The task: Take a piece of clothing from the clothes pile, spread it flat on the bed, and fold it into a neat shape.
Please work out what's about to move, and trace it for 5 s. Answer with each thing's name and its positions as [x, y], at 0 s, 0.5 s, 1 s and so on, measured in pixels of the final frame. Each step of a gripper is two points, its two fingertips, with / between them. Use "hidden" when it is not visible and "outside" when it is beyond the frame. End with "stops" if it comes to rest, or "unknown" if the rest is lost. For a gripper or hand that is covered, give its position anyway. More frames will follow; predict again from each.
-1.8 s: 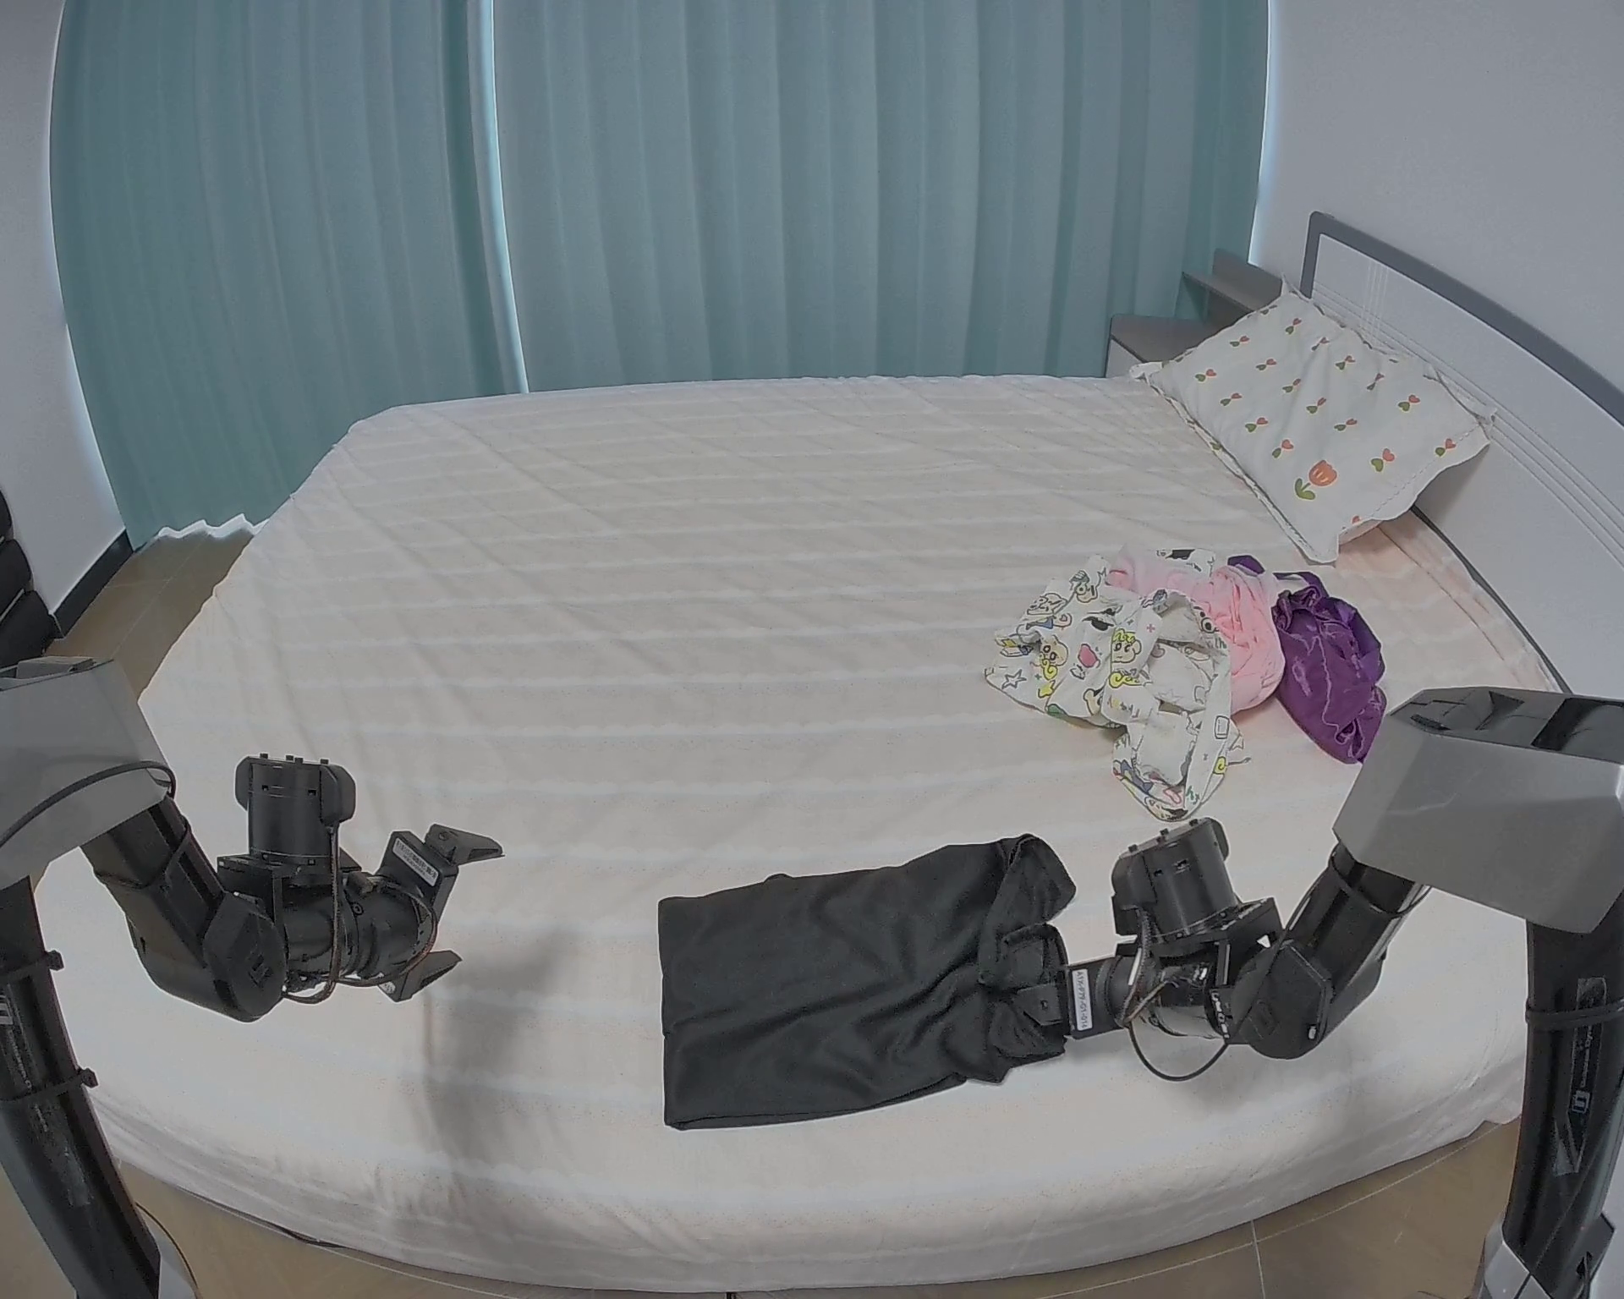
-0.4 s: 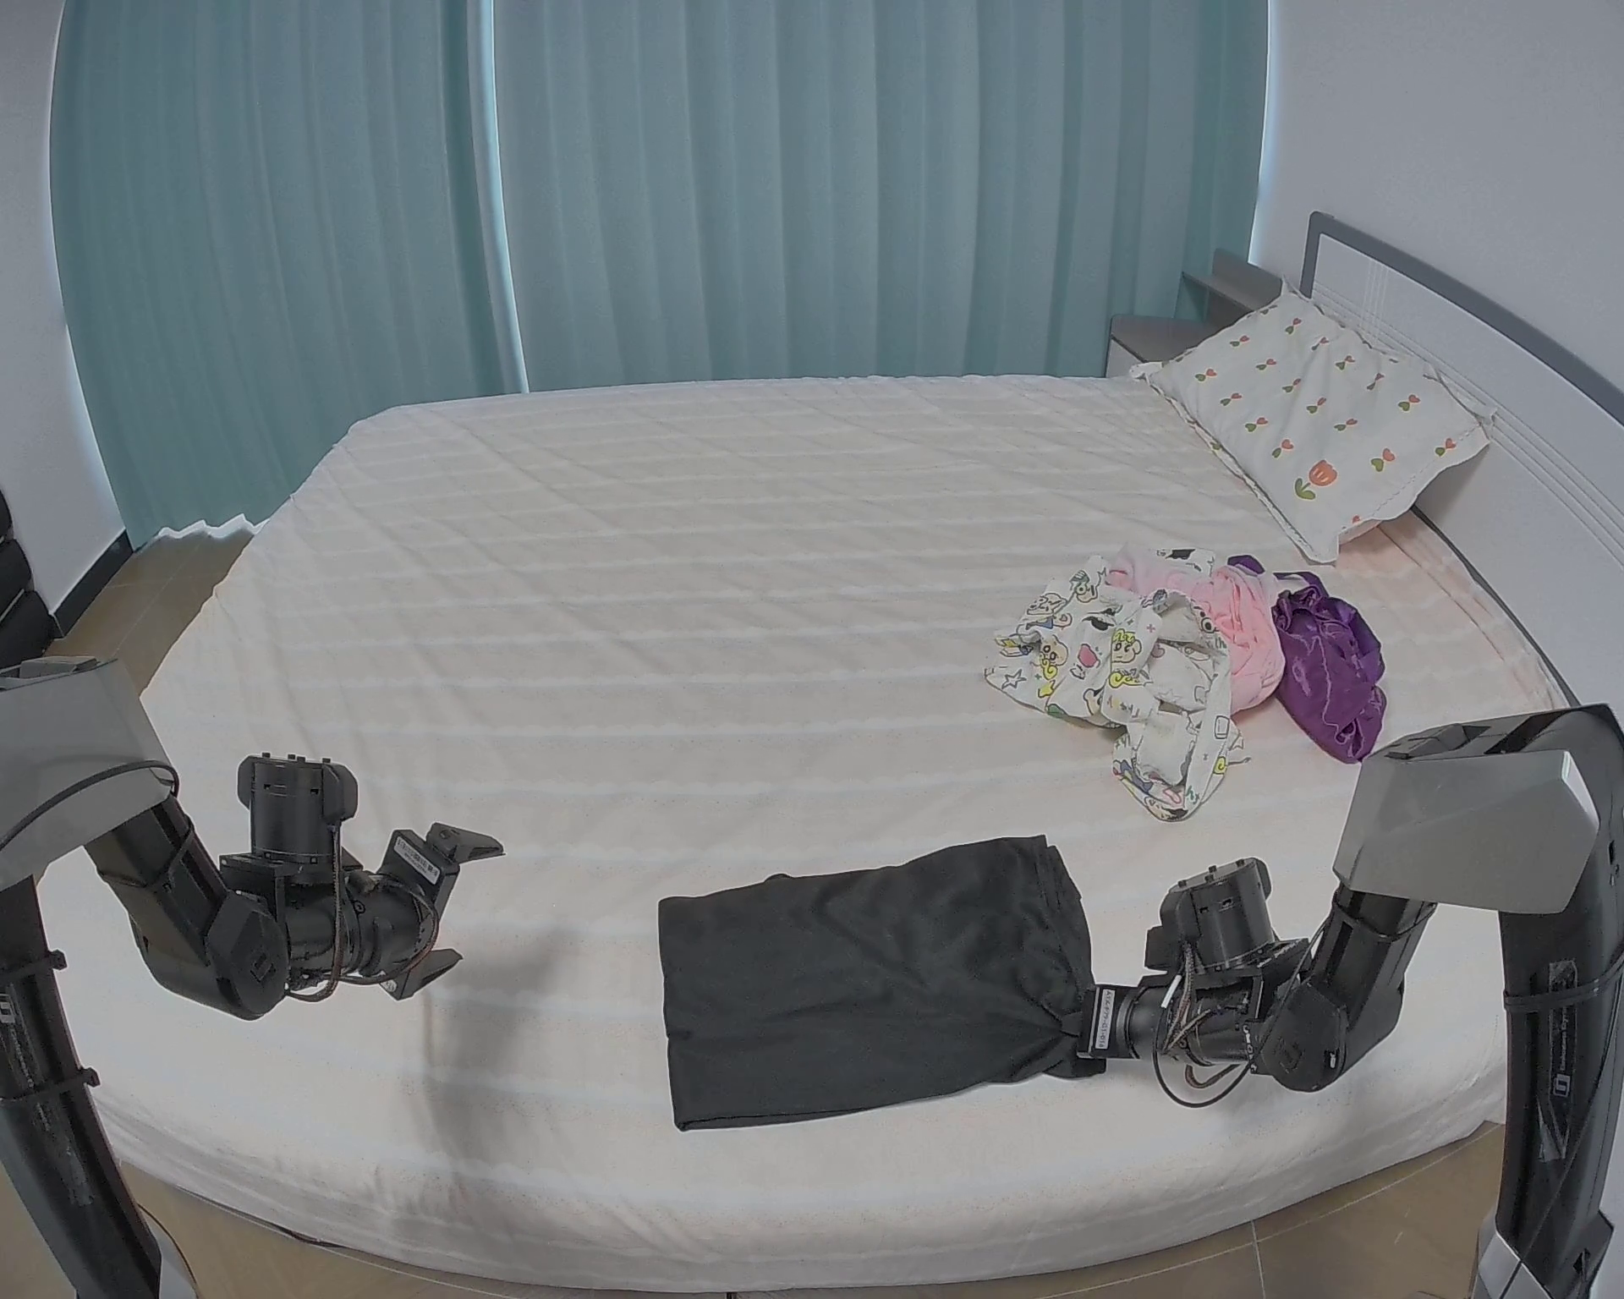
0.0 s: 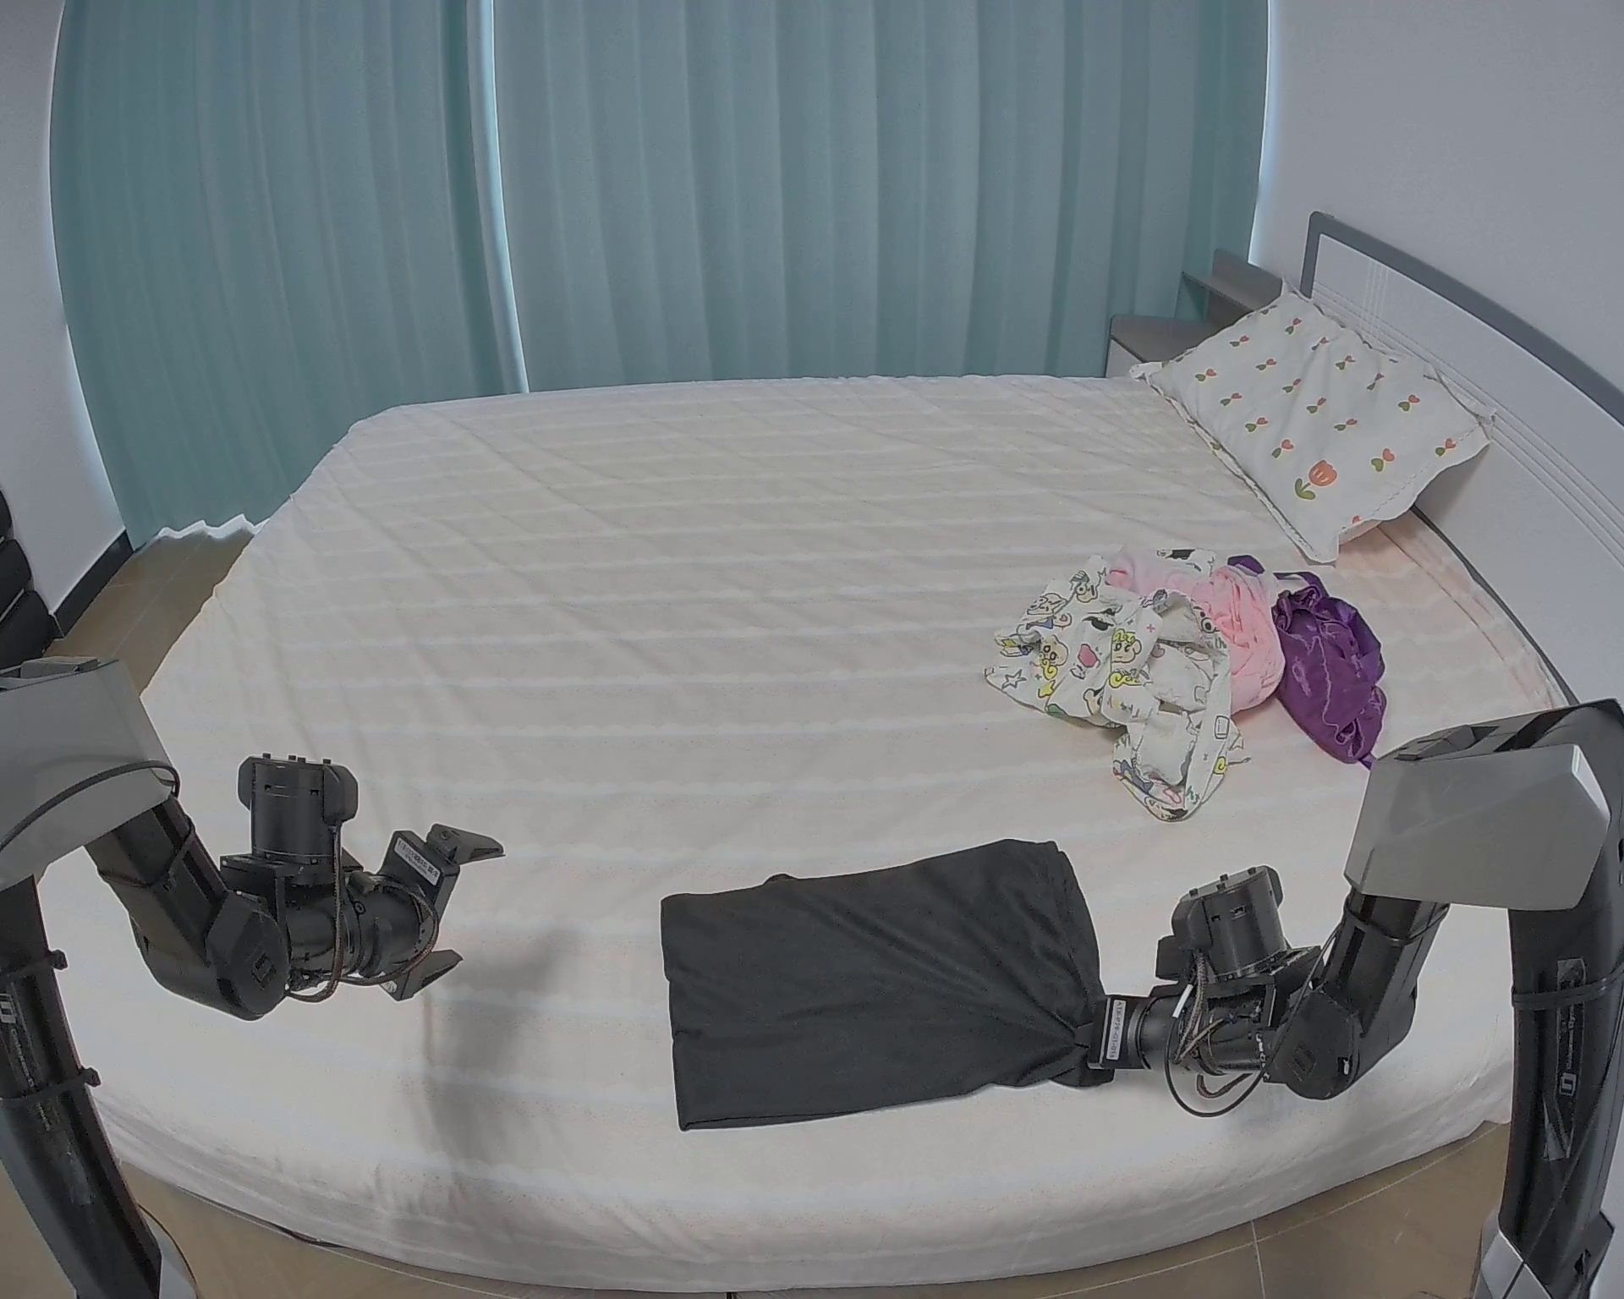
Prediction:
robot's left gripper: [457, 953]/[498, 851] [457, 954]/[498, 852] [456, 956]/[497, 854] [456, 958]/[497, 856] [459, 962]/[502, 860] [460, 962]/[502, 861] [460, 962]/[502, 860] [460, 961]/[502, 859] [460, 961]/[502, 860] [467, 965]/[512, 864] [568, 993]/[643, 908]
robot's right gripper: [1082, 1031]/[1088, 1031] [1056, 939]/[1145, 959] [1020, 817]/[1101, 855] [1031, 841]/[1035, 843] [1051, 826]/[1054, 828] [1044, 817]/[1086, 847] [1052, 897]/[1132, 942] [1040, 1013]/[1115, 1035] [1094, 1055]/[1099, 1056] [1061, 1047]/[1140, 1062] [1078, 982]/[1154, 1026]

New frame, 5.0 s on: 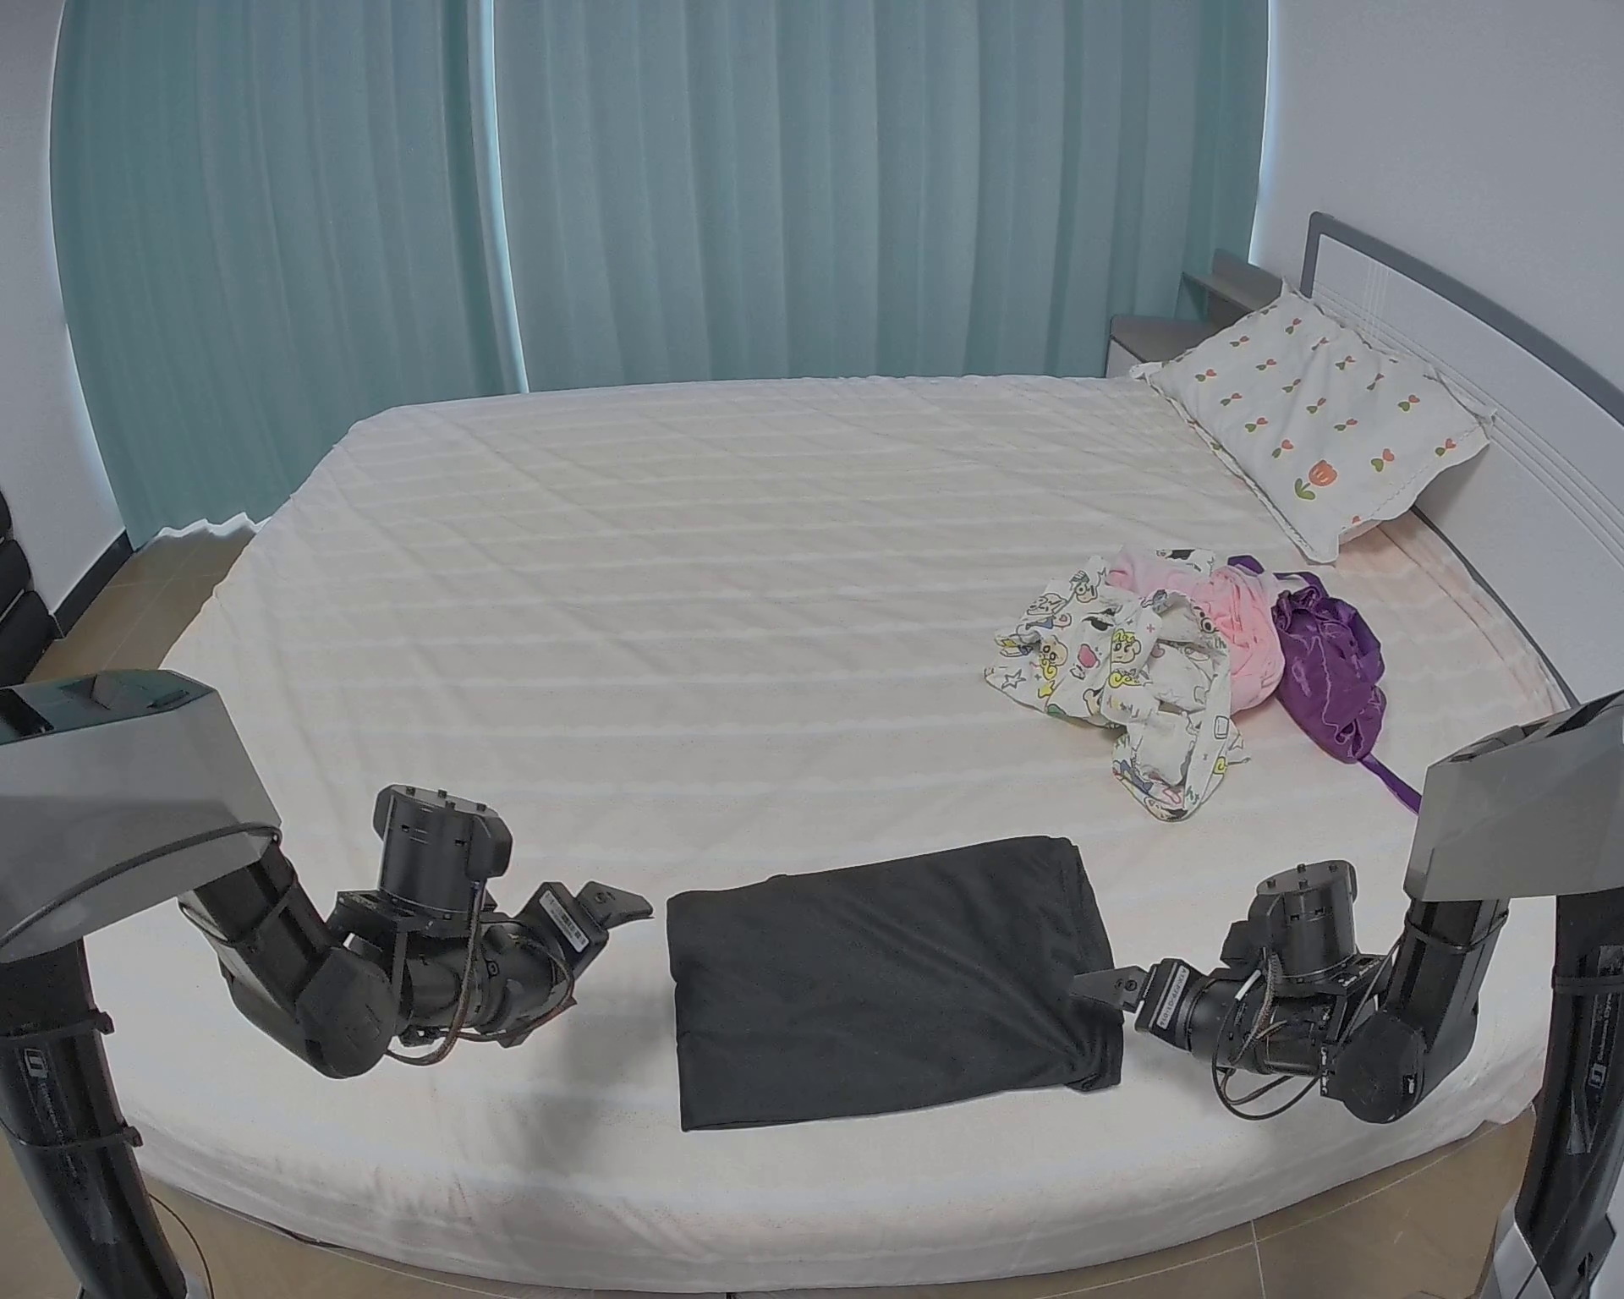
black garment: [891, 984] [863, 992] [836, 999] [825, 1002] [822, 1002] [815, 1002] [795, 1007] [783, 1017] [777, 1028] [771, 1040] [771, 1040]
robot's left gripper: [568, 993]/[643, 908] [595, 1005]/[678, 924] [574, 1002]/[676, 962] [606, 1004]/[711, 973] [658, 1003]/[668, 1000] [635, 989]/[643, 986] [601, 976]/[609, 972] [578, 974]/[585, 970] [565, 994]/[573, 991] [504, 994]/[594, 941] [472, 924]/[552, 862]
robot's right gripper: [1078, 982]/[1154, 1026] [1088, 992]/[1162, 1038] [1087, 992]/[1161, 1038] [1087, 993]/[1162, 1039] [1087, 984]/[1160, 1028] [1089, 991]/[1162, 1036] [1089, 991]/[1162, 1036] [1089, 990]/[1161, 1037] [1089, 990]/[1161, 1036] [1085, 986]/[1157, 1032] [1068, 937]/[1138, 985]

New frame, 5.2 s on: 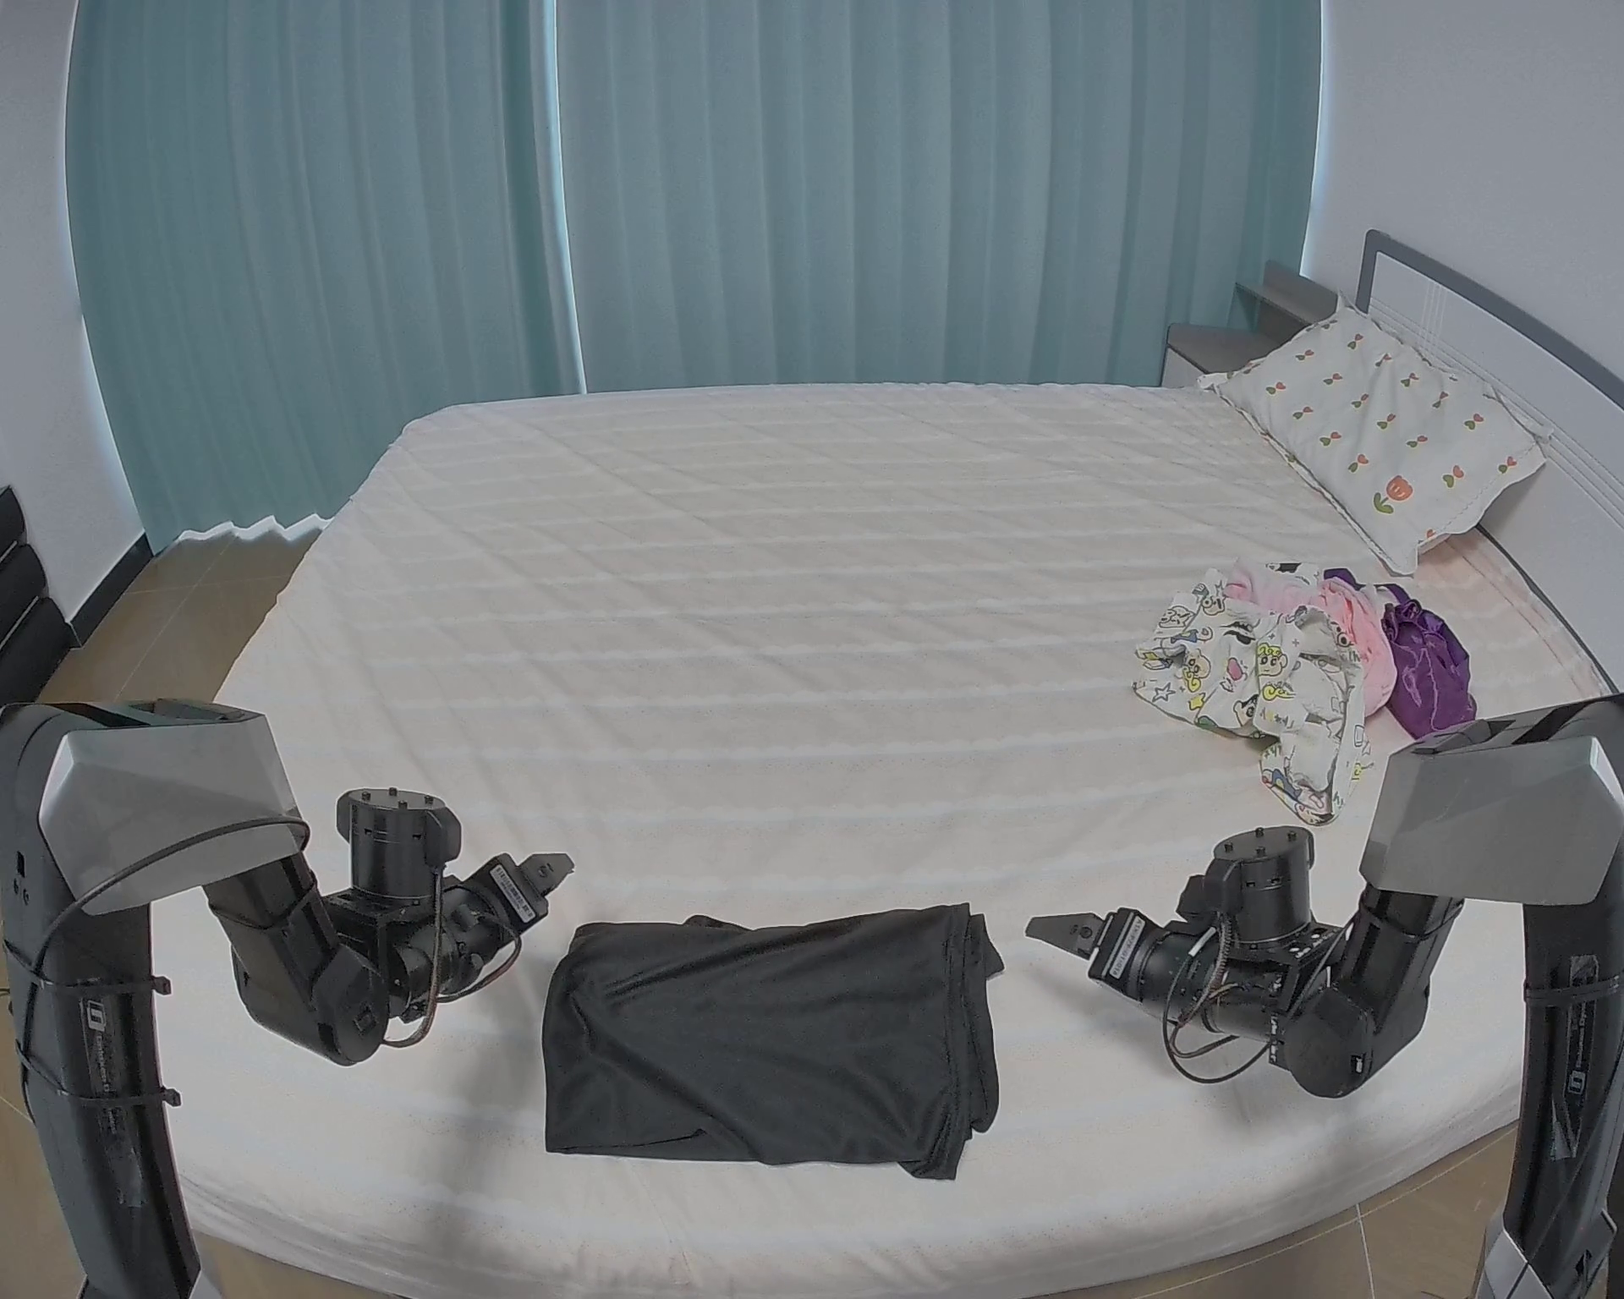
black garment: [771, 1040] [771, 1040] [771, 1037] [771, 1033] [771, 1030] [771, 1028] [771, 1028] [772, 1021] [774, 994] stops
robot's left gripper: [485, 925]/[565, 864] [532, 961]/[610, 915] [568, 928]/[572, 925] [554, 926]/[558, 923] [547, 928]/[558, 920] [509, 968]/[589, 911] [499, 1067]/[593, 1046] [506, 1096]/[601, 1074] [535, 1077]/[632, 1054] [558, 1091]/[618, 1078] [573, 1085]/[579, 1084]
robot's right gripper: [1035, 923]/[1109, 970] [971, 891]/[1048, 937] [909, 876]/[990, 920] [962, 897]/[966, 899] [972, 884]/[977, 886] [956, 881]/[1037, 928] [937, 942]/[1024, 981] [923, 957]/[1012, 994] [915, 961]/[1004, 996] [901, 978]/[992, 1011] [912, 1023]/[999, 1040]

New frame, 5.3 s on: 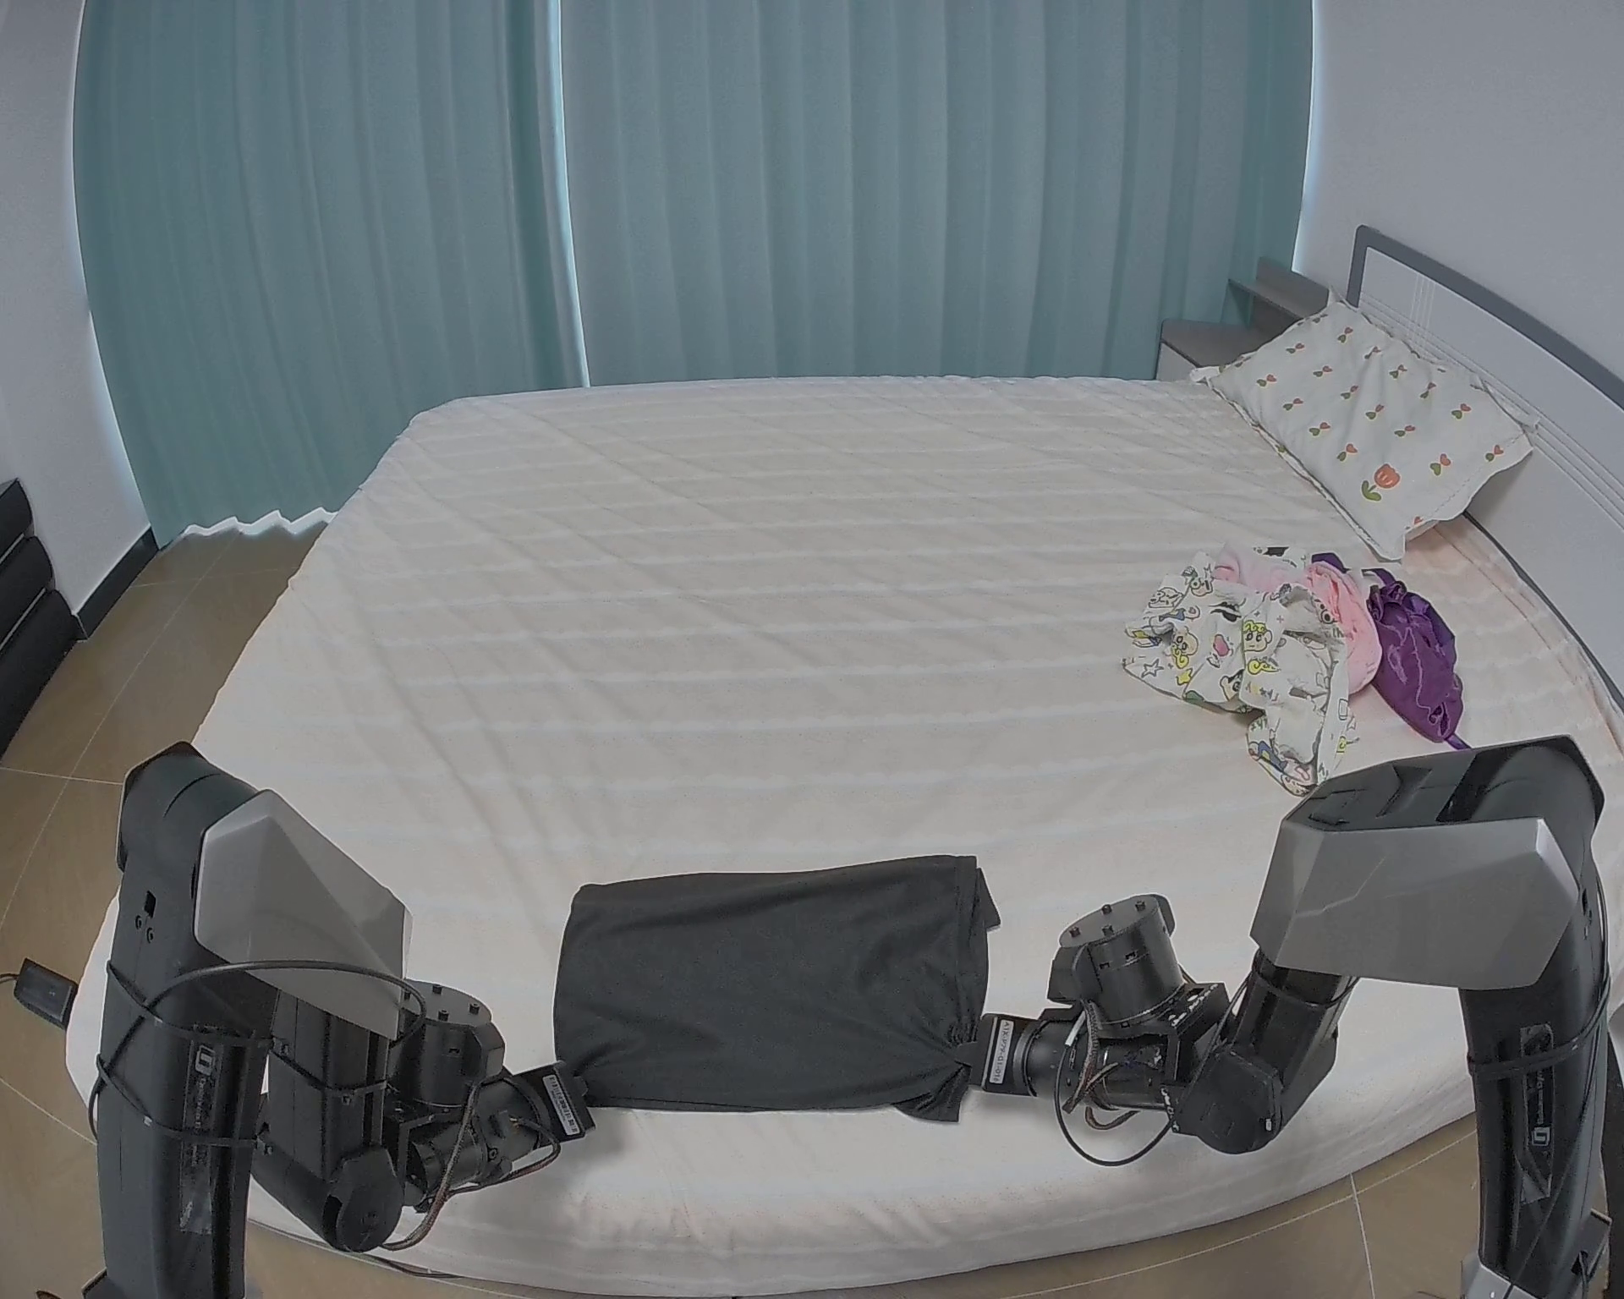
robot's left gripper: [572, 1086]/[578, 1084] [561, 1101]/[566, 1100] [517, 1120]/[601, 1102] [468, 1059]/[565, 1029] [376, 934]/[466, 888] [216, 833]/[306, 781] [105, 946]/[203, 933] outside/[89, 1024] [3, 1061]/[107, 1083] [94, 1080]/[219, 1169] [81, 1077]/[201, 1148]
robot's right gripper: [963, 1047]/[970, 1048] [979, 1054]/[985, 1054] [962, 1059]/[1010, 1061] [972, 999]/[1072, 1013] [1144, 858]/[1239, 889] [1402, 886]/[1477, 886] [1527, 977]/[1589, 961] [1533, 1064]/[1603, 1035] [1544, 1073]/[1619, 1046] [1509, 1119]/[1591, 1042] [1495, 1136]/[1581, 1047]

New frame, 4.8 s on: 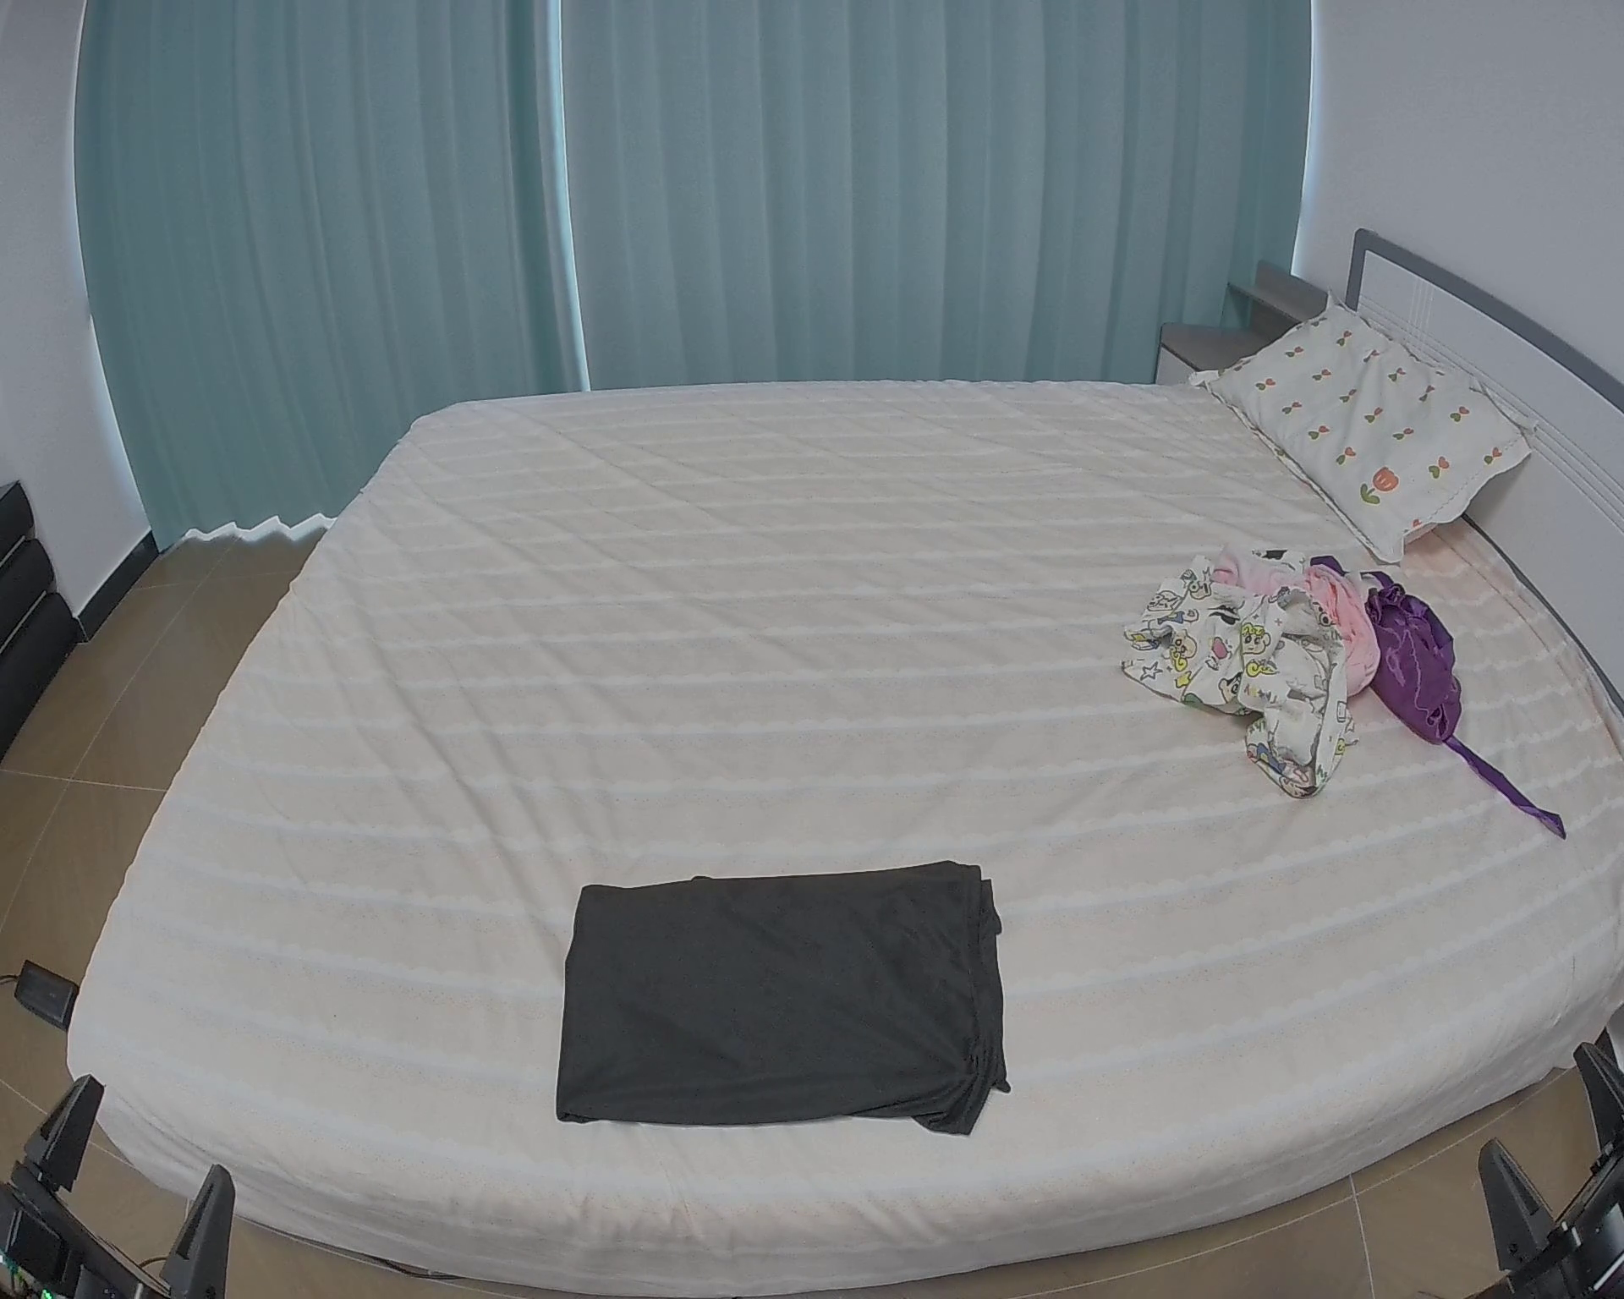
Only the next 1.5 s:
robot's left gripper: [96, 1081]/[219, 1168] [92, 1081]/[211, 1160] [72, 1081]/[183, 1136] [73, 1083]/[182, 1135]

